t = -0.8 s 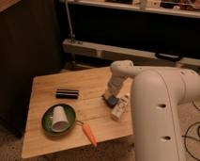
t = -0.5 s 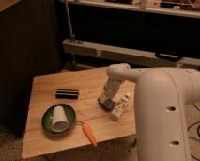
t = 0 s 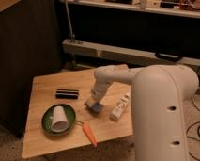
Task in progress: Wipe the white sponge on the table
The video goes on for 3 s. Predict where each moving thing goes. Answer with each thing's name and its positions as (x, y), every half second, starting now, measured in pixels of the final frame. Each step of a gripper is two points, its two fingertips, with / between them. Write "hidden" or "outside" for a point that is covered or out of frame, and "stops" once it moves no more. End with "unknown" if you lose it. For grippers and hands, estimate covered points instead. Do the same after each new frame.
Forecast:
blue-gray sponge: (95, 107) (91, 100) (91, 92) (101, 88) (108, 91) (106, 97) (104, 103)
robot's right gripper: (85, 106)/(93, 101) (81, 100)/(89, 95) (86, 87)/(95, 84) (97, 85)/(106, 83) (108, 89)/(116, 87) (107, 93)/(116, 91) (97, 102)/(106, 98)

